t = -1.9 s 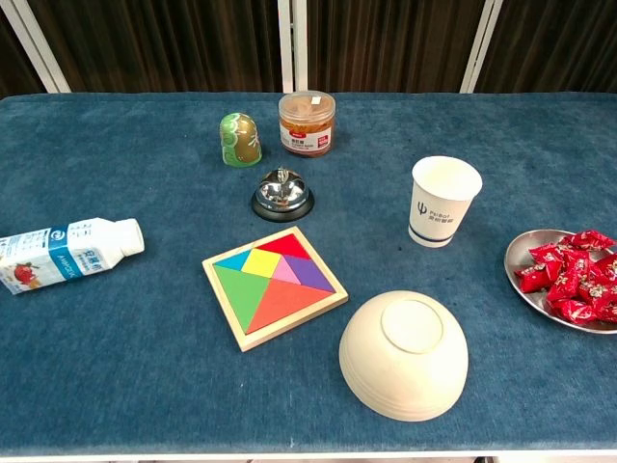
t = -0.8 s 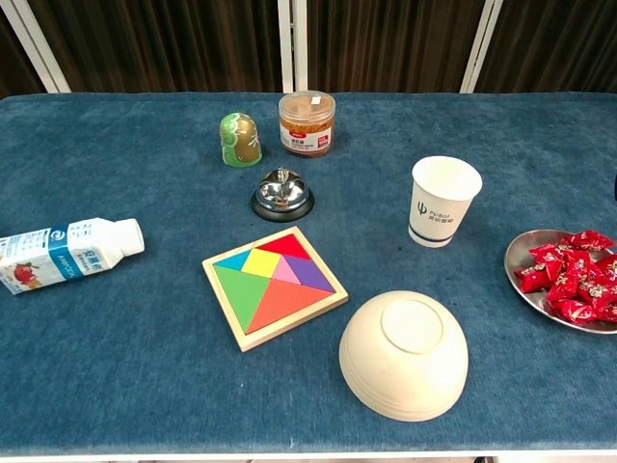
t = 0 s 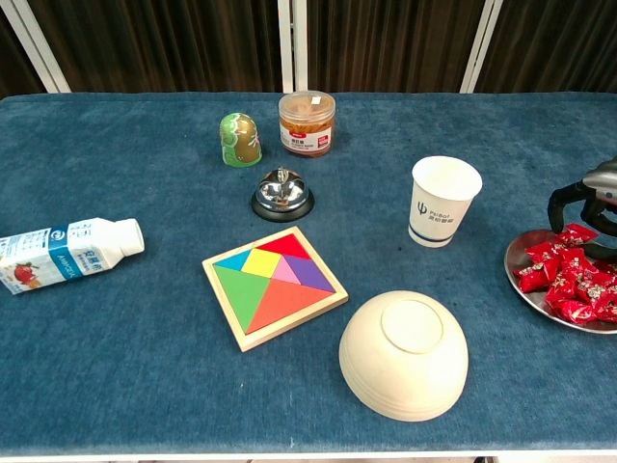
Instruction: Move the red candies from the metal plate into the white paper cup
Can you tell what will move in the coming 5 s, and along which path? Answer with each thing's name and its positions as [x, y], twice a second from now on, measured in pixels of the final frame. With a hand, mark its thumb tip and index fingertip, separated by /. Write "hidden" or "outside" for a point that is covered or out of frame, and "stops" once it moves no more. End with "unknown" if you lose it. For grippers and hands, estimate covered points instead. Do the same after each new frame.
red wrapped candy: [576, 235] [576, 194] [456, 148] hidden hidden hidden hidden hidden hidden hidden hidden
red wrapped candy: [544, 253] [544, 253] [544, 253] [544, 253] [544, 253] [543, 251] [540, 252] [556, 195] [459, 154] hidden hidden
red wrapped candy: [551, 266] [551, 266] [551, 266] [551, 266] [551, 266] [550, 266] [550, 265] [532, 254] stops
silver and black robot hand: [583, 249]/[557, 230] [574, 205]/[559, 197] [456, 163]/[442, 152] [474, 169]/[430, 121] [591, 229]/[558, 194] [579, 259]/[550, 231] [577, 260]/[549, 239] [563, 207]/[552, 184] [466, 168]/[455, 145] [466, 168]/[426, 129] [603, 244]/[567, 215]

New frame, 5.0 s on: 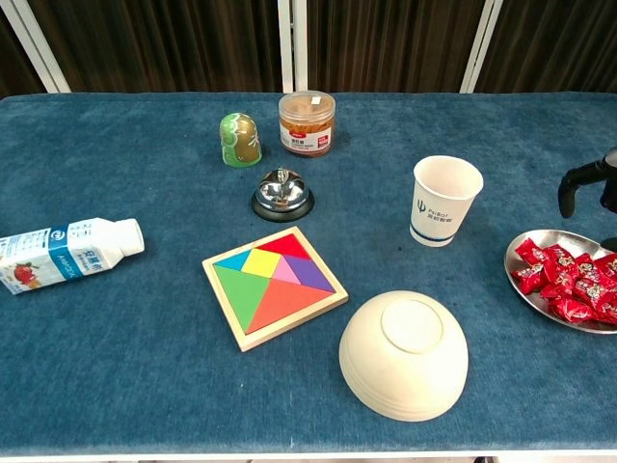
red wrapped candy: [561, 259] [561, 259] [561, 259] [571, 252] [514, 145] [464, 180] [443, 194] stops
red wrapped candy: [532, 254] [532, 254] [531, 254] [528, 254] [528, 254] [528, 254] [528, 254] [528, 254] [531, 254] [538, 253] [545, 250]
red wrapped candy: [593, 270] [593, 270] [593, 270] [593, 270] [590, 270] [590, 270] [590, 270] [590, 270] [590, 270] [594, 274] [600, 282]
silver and black robot hand: [603, 244]/[567, 215] [585, 267]/[550, 239] [578, 273]/[541, 244] [575, 261]/[560, 238] [518, 156]/[507, 131] [490, 164]/[458, 126] [529, 204]/[491, 168] [570, 251]/[533, 222] [558, 267]/[516, 238] [559, 271]/[516, 243] [559, 269]/[525, 243]

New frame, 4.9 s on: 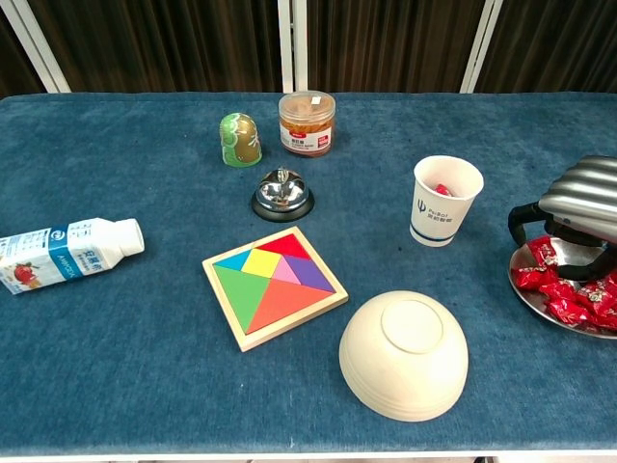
red wrapped candy: [543, 252] [554, 243] [541, 202] [479, 145] [453, 177] [451, 185] stops
red wrapped candy: [531, 279] [537, 278] [540, 277] [540, 277] [540, 277] [540, 277] [538, 277] [534, 278] [534, 280] [510, 154] [451, 153]
red wrapped candy: [557, 290] [557, 293] [557, 294] [557, 294] [557, 294] [557, 294] [556, 294] [548, 299] [541, 303] stops
red wrapped candy: [596, 298] [591, 306] [588, 311] stops
red wrapped candy: [568, 312] [559, 314] [554, 315] [554, 315] [554, 315] [554, 315] [554, 315] [558, 320] [566, 325] stops
red wrapped candy: [607, 320] [601, 330] [598, 336] [598, 336] [598, 336] [598, 336] [598, 336] [600, 336] stops
red wrapped candy: [600, 281] [600, 289] stops
round metal plate: [580, 287] [582, 296] stops
silver and black robot hand: [559, 271]/[522, 244] [558, 260]/[539, 241] [538, 217]/[530, 203] [475, 160]/[467, 145] [467, 164]/[434, 135] [563, 237]/[528, 209] [569, 274]/[537, 248] [556, 286]/[525, 264] [544, 288]/[531, 269] [516, 167]/[507, 142] [464, 161]/[447, 143]

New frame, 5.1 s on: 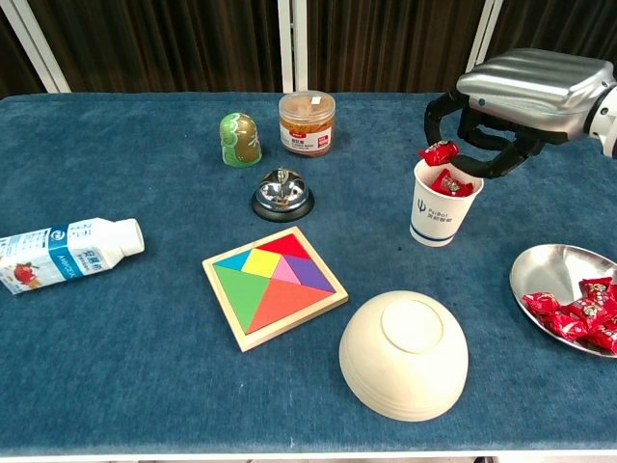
red wrapped candy: [439, 152] [447, 185] stops
red wrapped candy: [541, 303] [541, 303] [541, 303] [541, 305] [534, 273] [478, 168] [448, 167] [435, 183] stops
red wrapped candy: [587, 312] [587, 312] [587, 312] [584, 312] [584, 311] [584, 311] [584, 311] [584, 311] [584, 311] [573, 308] [562, 300]
red wrapped candy: [566, 325] [566, 325] [566, 325] [568, 329] [561, 322] [560, 321] [560, 321] [560, 321] [560, 321] [543, 305] [531, 291]
red wrapped candy: [603, 337] [603, 337] [603, 337] [604, 337] [603, 336] [603, 336] [603, 336] [603, 336] [603, 336] [586, 333] [567, 324]
silver and black robot hand: [453, 160]/[435, 144] [500, 165]/[468, 137] [579, 294]/[533, 252] [562, 313]/[526, 283] [549, 281]/[528, 262] [490, 176]/[476, 157] [487, 160]/[460, 132] [562, 220]/[517, 171] [615, 301]/[572, 253] [598, 317]/[551, 277] [578, 313]/[542, 286]

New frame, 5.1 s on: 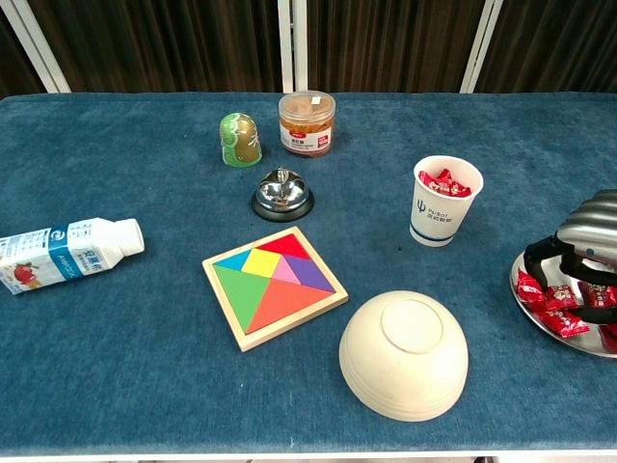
red wrapped candy: [560, 298] [566, 232] [501, 157] [445, 161] [436, 170] [433, 174] stops
red wrapped candy: [529, 288] [529, 286] [529, 286] [529, 286] [529, 286] [529, 286] [534, 288] [541, 290] [527, 235] [482, 169] [460, 187]
silver and black robot hand: [574, 312]/[542, 287] [566, 243]/[551, 225] [501, 169]/[489, 151] [482, 190]/[461, 173] [553, 251]/[519, 223] [566, 287]/[528, 258] [558, 300]/[530, 275] [559, 299]/[539, 280] [538, 244]/[523, 224] [489, 176]/[478, 155] [477, 172]/[459, 157]

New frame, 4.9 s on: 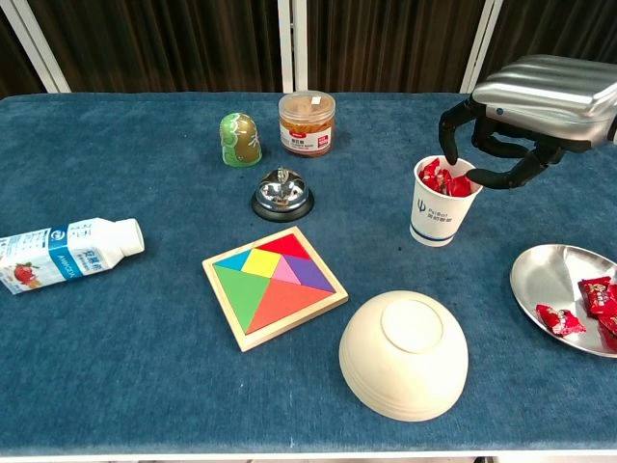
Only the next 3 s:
red wrapped candy: [560, 320] [560, 320] [560, 320] [559, 318] [532, 240] [487, 159] [461, 152]
silver and black robot hand: [469, 175]/[452, 161] [511, 162]/[485, 141] [567, 285]/[530, 253] [574, 331]/[544, 303] [534, 252]/[517, 229] [489, 171]/[475, 149] [464, 165]/[449, 145]

